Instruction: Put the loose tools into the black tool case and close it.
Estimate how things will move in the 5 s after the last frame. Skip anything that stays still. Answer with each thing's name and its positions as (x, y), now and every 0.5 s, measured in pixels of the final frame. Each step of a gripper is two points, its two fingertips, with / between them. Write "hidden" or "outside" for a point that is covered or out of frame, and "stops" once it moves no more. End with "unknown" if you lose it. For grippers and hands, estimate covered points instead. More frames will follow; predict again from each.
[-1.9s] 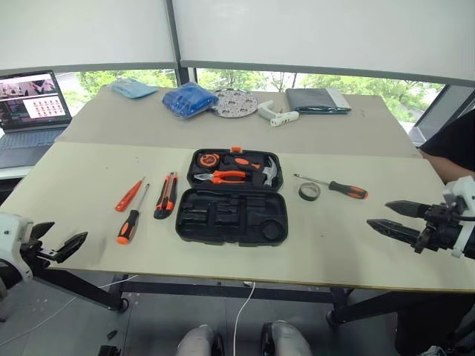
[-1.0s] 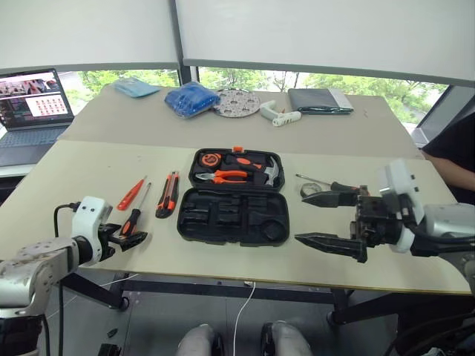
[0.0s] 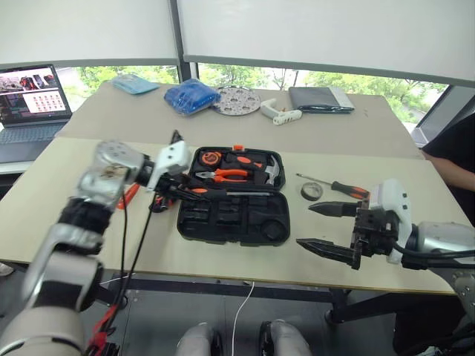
black tool case: (235, 197) (235, 197) (235, 195) (235, 195) (234, 194) (227, 194) (226, 195) (220, 195) (226, 194) (223, 194) (218, 194)
black and orange screwdriver: (225, 194) (223, 195) (224, 194) (223, 194) (223, 195) (216, 196) (215, 196) (209, 196) (215, 195) (212, 195) (206, 196)
black and orange screwdriver: (338, 187) (339, 187) (340, 187) (339, 187) (339, 186) (329, 183) (329, 183) (330, 183) (339, 186) (332, 185) (276, 167)
orange voltage tester pen: (130, 194) hidden hidden hidden hidden hidden hidden (111, 203) (120, 198) (118, 199) (111, 203)
orange and black utility knife: (169, 194) (169, 194) (171, 193) (170, 193) (169, 193) (163, 195) (162, 196) (155, 198) (161, 195) (159, 196) (153, 198)
roll of black tape: (312, 191) (312, 191) (314, 191) (313, 191) (313, 191) (304, 188) (303, 188) (297, 186) (304, 187) (300, 187) (294, 185)
left gripper: (203, 194)/(209, 200) (208, 194)/(212, 200) (210, 191)/(212, 203) (215, 184)/(221, 196) (220, 177)/(229, 190) (233, 164)/(244, 191) (231, 170)/(235, 200) (197, 176)/(202, 205) (197, 175)/(203, 204) (210, 167)/(215, 198) (195, 173)/(200, 202)
right gripper: (308, 208)/(296, 240) (318, 202)/(301, 234) (319, 200)/(302, 231) (325, 199)/(307, 227) (331, 198)/(312, 223) (354, 178)/(332, 198) (347, 181)/(333, 191) (318, 167)/(313, 172) (338, 169)/(327, 178) (349, 174)/(333, 190) (300, 166)/(290, 180)

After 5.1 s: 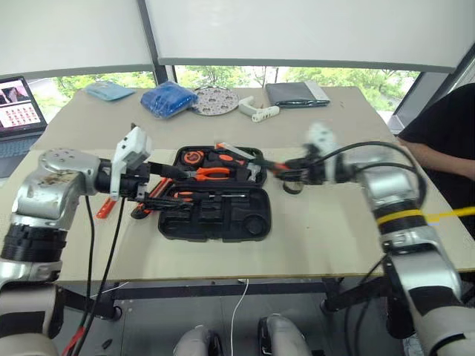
black tool case: (217, 194) (226, 193) (226, 193) (226, 193) (223, 194) (221, 194) (232, 193) (223, 194) (225, 193) (231, 193) (232, 193)
black and orange screwdriver: (205, 196) (215, 194) (215, 194) (215, 194) (212, 196) (210, 196) (220, 194) (212, 196) (214, 194) (219, 194) (221, 194)
black and orange screwdriver: (258, 161) (235, 191) (244, 200) (243, 202) (240, 203) (239, 205) (249, 203) (241, 205) (243, 203) (248, 204) (249, 204)
orange voltage tester pen: (109, 204) (120, 198) (120, 198) (120, 198) (117, 200) (117, 198) (130, 191) (118, 196) (122, 188) (167, 186) (204, 201)
orange and black utility knife: (151, 199) (162, 195) (161, 195) (161, 195) (159, 196) (158, 195) (168, 191) (159, 195) (161, 193) (166, 191) (167, 191)
roll of black tape: (293, 185) hidden hidden hidden hidden hidden (309, 190) (300, 188) (302, 188) (308, 189) (310, 189)
left gripper: (189, 176)/(194, 204) (180, 180)/(184, 212) (180, 176)/(184, 207) (181, 177)/(186, 208) (182, 174)/(187, 205) (145, 183)/(160, 208) (70, 214)/(99, 225) (128, 195)/(134, 199) (126, 185)/(130, 188) (169, 183)/(171, 189) (201, 199)/(204, 206)
right gripper: (283, 163)/(275, 175) (255, 185)/(251, 199) (263, 194)/(260, 207) (249, 191)/(247, 202) (237, 199)/(234, 205) (246, 181)/(243, 190) (263, 175)/(252, 203) (260, 186)/(249, 218) (277, 194)/(263, 227) (283, 208)/(269, 240) (287, 216)/(272, 249)

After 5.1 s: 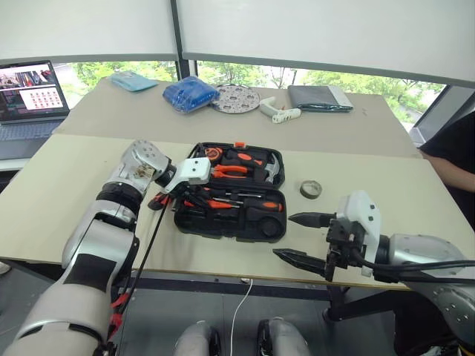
orange and black utility knife: (168, 191) (169, 191) (170, 191) (169, 192) (169, 192) (167, 193) (170, 193) (169, 193) (167, 194) (161, 192) (155, 184)
left gripper: (208, 202)/(210, 209) (208, 194)/(211, 200) (208, 188)/(211, 192) (206, 194)/(210, 197) (206, 198)/(209, 201) (209, 201)/(212, 204) (178, 208)/(186, 215) (108, 221)/(128, 238) (142, 182)/(163, 198) (159, 184)/(172, 199) (154, 178)/(163, 191)
right gripper: (288, 217)/(272, 251) (286, 214)/(270, 247) (283, 212)/(268, 245) (282, 212)/(267, 244) (281, 213)/(266, 244) (281, 212)/(266, 244) (274, 206)/(261, 238) (259, 189)/(249, 222) (253, 195)/(243, 229) (256, 200)/(245, 235) (261, 202)/(252, 237)

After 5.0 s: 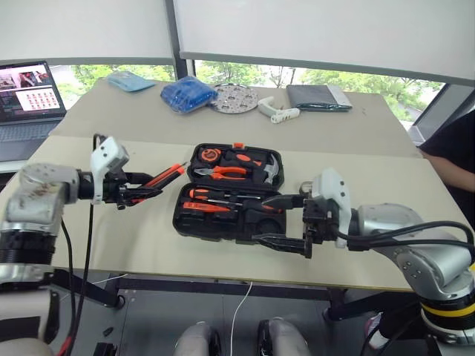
orange and black utility knife: (155, 184) (207, 222) (215, 222) (218, 224) (218, 225) (216, 226) (218, 225) (219, 225) (218, 225) (215, 225) (214, 225)
roll of black tape: (310, 190) (310, 191) (312, 191) (312, 191) (311, 191) (308, 191) (310, 191) (312, 191) (310, 190) (307, 190) (294, 198)
left gripper: (154, 178)/(163, 191) (192, 219)/(197, 233) (203, 218)/(209, 231) (216, 204)/(212, 229) (212, 210)/(213, 215) (209, 217)/(211, 221) (209, 213)/(209, 219) (209, 209)/(208, 216) (216, 175)/(216, 196) (217, 174)/(220, 203) (217, 183)/(215, 215)
right gripper: (261, 202)/(252, 237) (269, 212)/(263, 250) (272, 213)/(263, 249) (272, 211)/(261, 246) (271, 211)/(261, 246) (271, 211)/(260, 245) (278, 208)/(266, 241) (285, 205)/(271, 237) (303, 193)/(291, 216) (301, 189)/(293, 201) (292, 194)/(288, 200)

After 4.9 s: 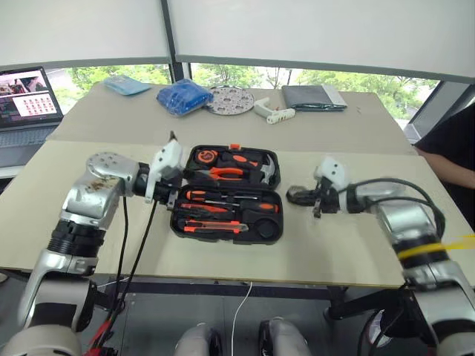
black tool case: (229, 194) (229, 194) (229, 194) (230, 197) (237, 208) (241, 217) (238, 219) (238, 219) (241, 208) (251, 178) (254, 200)
black and orange screwdriver: (218, 196) (218, 196) (218, 196) (219, 198) (224, 209) (228, 218) (226, 220) (225, 221) (228, 213) (236, 193) (237, 194)
black and orange screwdriver: (246, 205) (246, 205) (246, 205) (247, 207) (255, 219) (259, 228) (257, 229) (256, 230) (259, 222) (266, 202) (267, 203)
orange voltage tester pen: (206, 208) (205, 208) (205, 208) (206, 210) (212, 223) (215, 234) (213, 236) (212, 237) (216, 228) (225, 205) (226, 206)
orange and black utility knife: (214, 225) (213, 225) (213, 225) (214, 228) (222, 242) (227, 254) (224, 256) (224, 257) (227, 247) (235, 222) (236, 223)
roll of black tape: (297, 195) (285, 207) (272, 220) (267, 230) (278, 243) (285, 253) (282, 255) (282, 256) (284, 246) (289, 222) (288, 225)
left gripper: (218, 183)/(216, 215) (211, 184)/(210, 213) (204, 185)/(203, 211) (177, 189)/(181, 202) (180, 209)/(181, 217) (176, 216)/(178, 224) (164, 203)/(170, 212) (186, 186)/(187, 192) (194, 171)/(194, 176) (198, 151)/(198, 156) (185, 167)/(196, 178)
right gripper: (293, 194)/(289, 200) (289, 195)/(285, 202) (286, 197)/(282, 204) (293, 200)/(291, 203) (297, 217)/(296, 222) (306, 222)/(303, 229) (312, 206)/(305, 215) (291, 190)/(289, 197) (291, 175)/(290, 181) (307, 157)/(305, 162) (315, 198)/(308, 202)

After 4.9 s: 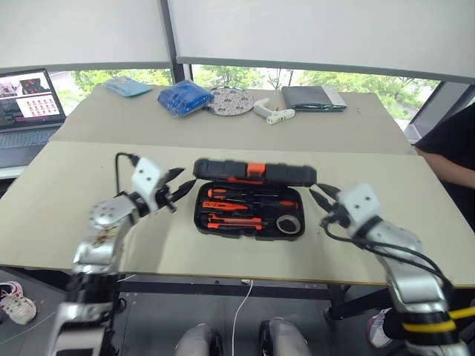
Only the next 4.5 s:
black tool case: (252, 198) (260, 208) (262, 210) (266, 211) (261, 211) (262, 211) (265, 211) (265, 211) (258, 210) (260, 212)
left gripper: (185, 168)/(197, 179) (186, 164)/(191, 171) (216, 182)/(215, 188) (226, 172)/(229, 175) (257, 196)/(258, 199) (257, 197)/(258, 200) (265, 200)/(265, 204) (266, 202)/(266, 205) stops
right gripper: (316, 184)/(309, 189) (308, 252)/(306, 256) (289, 237)/(286, 241) (318, 219)/(315, 222) (293, 211)/(292, 214) (303, 223)/(301, 226) (296, 231)/(294, 235) (295, 231)/(293, 234) (298, 222)/(295, 225) (295, 211)/(292, 214)

